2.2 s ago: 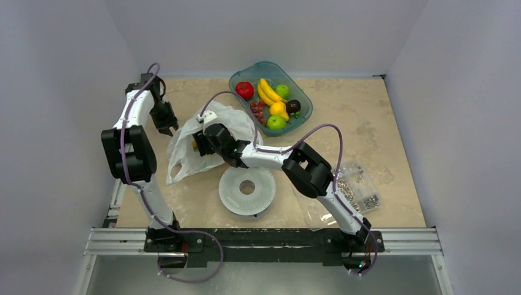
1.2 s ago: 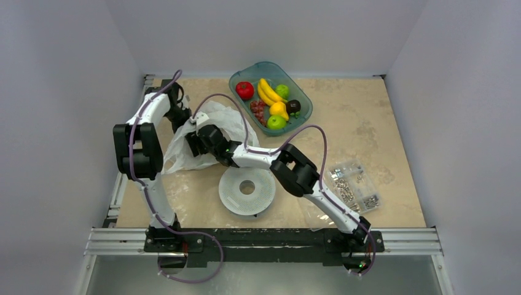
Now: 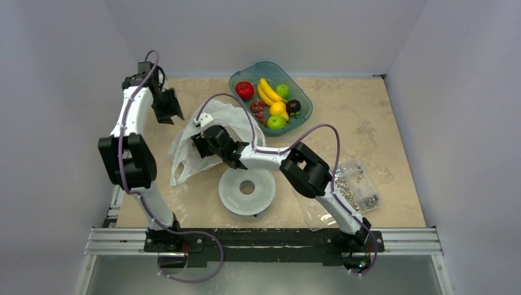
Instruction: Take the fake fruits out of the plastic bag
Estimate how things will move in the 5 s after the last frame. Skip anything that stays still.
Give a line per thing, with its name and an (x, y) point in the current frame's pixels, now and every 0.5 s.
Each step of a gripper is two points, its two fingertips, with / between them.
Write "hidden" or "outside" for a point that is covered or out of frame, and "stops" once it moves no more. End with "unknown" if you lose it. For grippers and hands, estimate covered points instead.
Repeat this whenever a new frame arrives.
robot's left gripper: (175, 122)/(183, 119) (191, 132)/(194, 130) (204, 138)/(206, 136) (207, 140)/(208, 140) (183, 129)/(195, 123) (172, 145)/(189, 137) (181, 158)/(182, 158) (185, 166)/(185, 166) stops
robot's right gripper: (197, 145)/(207, 138) (188, 143)/(201, 133) (185, 144)/(200, 133) (188, 143)/(199, 135) (189, 137)/(198, 131) (197, 153)/(206, 146) (197, 154)/(207, 147) (201, 159)/(216, 147) (203, 157)/(217, 145) (196, 150)/(209, 138) (194, 150)/(208, 138)

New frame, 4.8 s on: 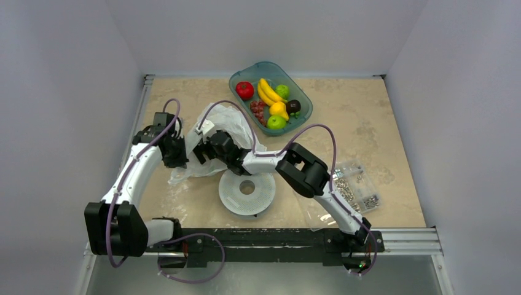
white plastic bag: (217, 143) (217, 143) (208, 143) (205, 141) (202, 139) (184, 137) (181, 137) stops
yellow fake lemon: hidden hidden hidden hidden (195, 149) (202, 126) (247, 101) hidden (260, 99) stops
robot's left gripper: (186, 167)/(186, 167) (182, 166)/(182, 166) (172, 160)/(172, 160) (169, 159)/(169, 159) (167, 159)/(167, 159) (147, 158)/(147, 158) (147, 160)/(160, 153) (138, 157)/(163, 146) (162, 147)/(185, 145) (176, 146)/(198, 150) (175, 147)/(198, 151)
robot's right gripper: (194, 150)/(209, 137) (196, 148)/(204, 142) (195, 154)/(205, 146) (205, 146)/(212, 144) (195, 153)/(200, 151) (201, 132)/(207, 128) (245, 105)/(256, 102) (256, 98)/(267, 95) (253, 99)/(269, 95) (260, 103)/(281, 98) (291, 103)/(317, 101)

